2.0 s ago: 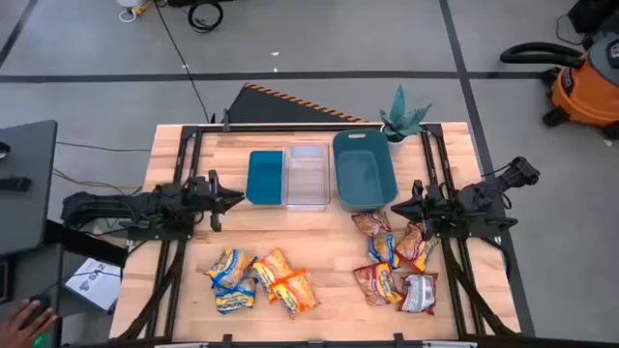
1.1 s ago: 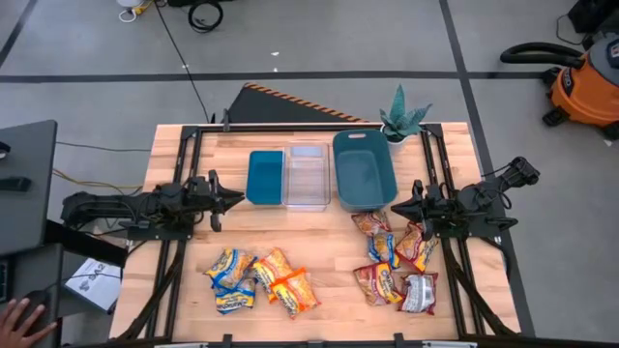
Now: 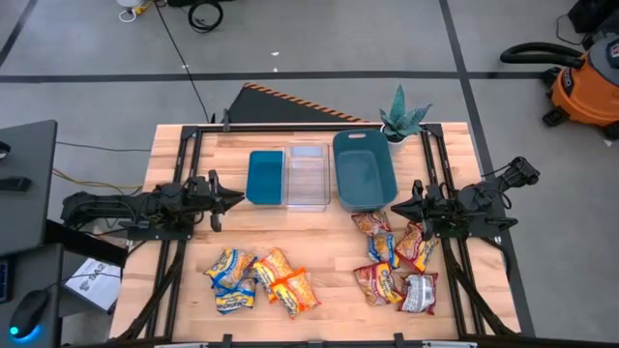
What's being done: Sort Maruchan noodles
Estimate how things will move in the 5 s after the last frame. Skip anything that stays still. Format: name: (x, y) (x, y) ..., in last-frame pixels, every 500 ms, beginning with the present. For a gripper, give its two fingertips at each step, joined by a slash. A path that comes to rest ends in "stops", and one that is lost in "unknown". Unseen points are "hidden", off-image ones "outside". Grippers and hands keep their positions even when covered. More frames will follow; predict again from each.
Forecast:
blue Maruchan noodle packet: (229, 268) (229, 268) (229, 268) (229, 268) (229, 268) (229, 268) (229, 268) (235, 262) (262, 228) (290, 194) (306, 176)
robot's left gripper: (245, 194)/(245, 198) (245, 194)/(245, 198) (244, 192)/(244, 195) (245, 223)/(244, 225) (240, 256)/(240, 258) (229, 251)/(233, 257) (223, 255)/(230, 264) (225, 259)/(226, 261) (233, 254)/(233, 254) (281, 183)/(281, 184) (304, 167)/(304, 167)

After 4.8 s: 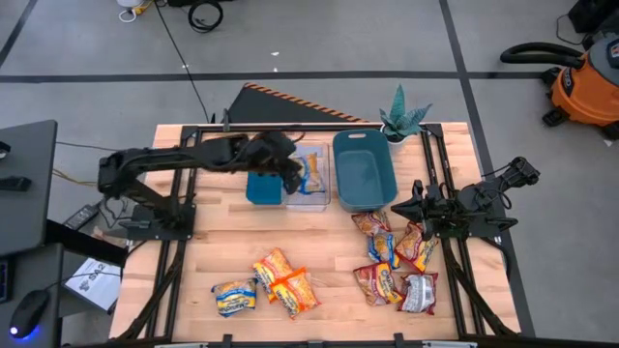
blue Maruchan noodle packet: (307, 174) (305, 180) (304, 186) stops
blue Maruchan noodle packet: (235, 296) (235, 296) (235, 296) (235, 296) (235, 296) (235, 296) (235, 296) (236, 296) (238, 297) hidden (289, 213)
robot's left gripper: (302, 167)/(302, 167) (307, 176)/(307, 176) (304, 184)/(307, 189) (289, 225)/(289, 234) (265, 277)/(268, 286) (239, 327)/(245, 332) (236, 321)/(242, 326) (238, 304)/(245, 313) (234, 305)/(234, 305) (249, 276)/(249, 276) (282, 190)/(282, 190)

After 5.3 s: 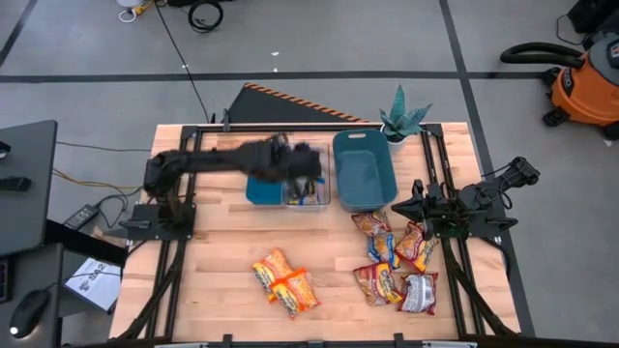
blue Maruchan noodle packet: (304, 181) (307, 153) (306, 163) stops
robot's left gripper: (297, 162)/(297, 162) (301, 145)/(301, 145) (304, 161)/(306, 165) (332, 196)/(334, 203) (337, 230)/(335, 238) (324, 237)/(323, 242) (307, 240)/(306, 244) (293, 234)/(293, 239) stops
robot's right gripper: (392, 208)/(392, 207) (392, 208)/(392, 207) (392, 208)/(392, 207) (392, 208)/(392, 207) (392, 208)/(392, 207) (392, 207)/(392, 206) (397, 203)/(397, 202) (399, 195)/(399, 195) (368, 217)/(369, 214) (373, 235)/(374, 222) (377, 232)/(376, 227)

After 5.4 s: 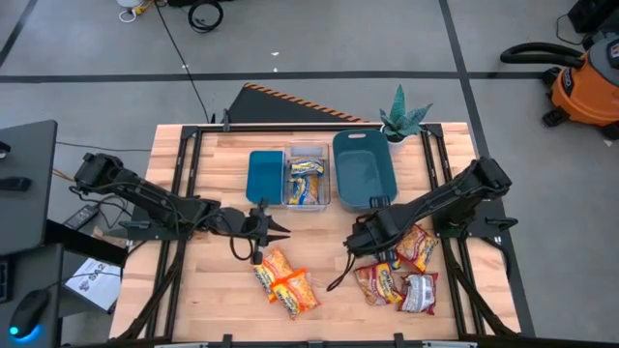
red Maruchan noodle packet: hidden (358, 217) (355, 182) (355, 167) stops
red Maruchan noodle packet: (417, 246) (417, 246) (417, 246) (417, 246) (417, 246) (417, 246) (417, 246) (416, 247) (404, 245) (381, 209) (368, 181)
robot's right gripper: (380, 229)/(380, 228) (370, 206)/(370, 205) (361, 162)/(361, 161) (361, 144)/(361, 143) (376, 183)/(377, 176) (379, 229)/(380, 222) (397, 253)/(399, 246) (398, 253)/(398, 251) (400, 237)/(400, 236) (374, 208)/(374, 208) (360, 162)/(360, 161)

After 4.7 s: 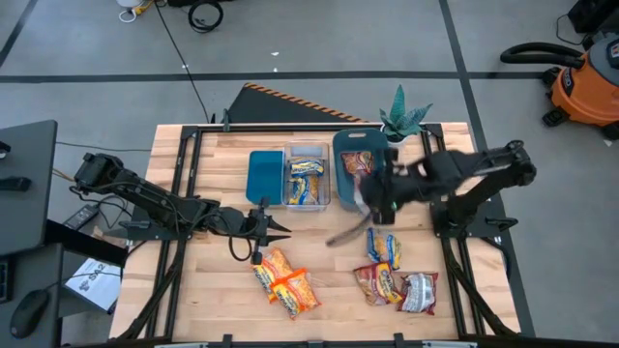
red Maruchan noodle packet: (370, 189) (367, 177) (364, 165) (362, 160) stops
red Maruchan noodle packet: (378, 284) (378, 284) (378, 284) (378, 284) (378, 284) (378, 284) (378, 284) (378, 282) (369, 243) (359, 190) (360, 184)
robot's left gripper: (291, 232)/(291, 236) (291, 232)/(291, 236) (291, 232)/(290, 237) (291, 232)/(290, 237) (291, 232)/(290, 237) (293, 231)/(292, 236) (297, 213)/(297, 218) (298, 208)/(298, 213) (296, 221)/(296, 225) (294, 236)/(293, 241) (294, 234)/(293, 238)
robot's right gripper: (363, 185)/(364, 185) (364, 150)/(364, 149) (360, 151)/(360, 150) (357, 174)/(358, 169) (353, 219)/(354, 211) (373, 257)/(376, 249) (386, 272)/(387, 263) (390, 271)/(390, 270) (374, 242)/(374, 242) (368, 172)/(368, 172) (364, 186)/(364, 185)

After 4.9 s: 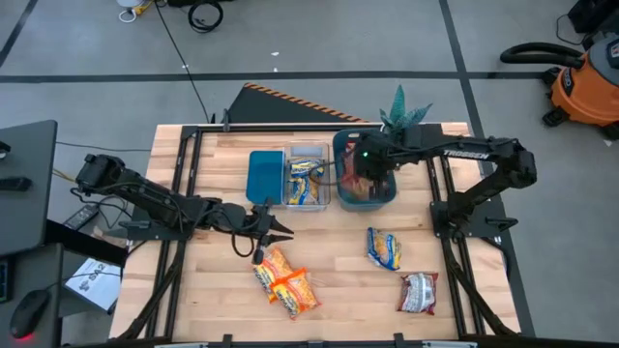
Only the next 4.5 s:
red noodle packet with white label: (419, 293) (419, 293) (419, 293) (419, 293) (419, 293) (419, 294) (410, 277) (387, 228) (366, 171) (356, 138)
robot's left gripper: (294, 234)/(293, 238) (294, 231)/(294, 236) (294, 230)/(293, 235) (294, 230)/(293, 235) (297, 222)/(296, 227) (298, 210)/(298, 214) (297, 213)/(297, 218) (295, 224)/(295, 229) stops
robot's right gripper: (365, 177)/(365, 177) (368, 183)/(368, 181) (366, 195)/(367, 189) (385, 245)/(387, 239) (402, 277)/(405, 271) (402, 286)/(404, 279) (409, 273)/(409, 272) (391, 214)/(391, 213) (367, 151)/(367, 150) (362, 140)/(362, 140)

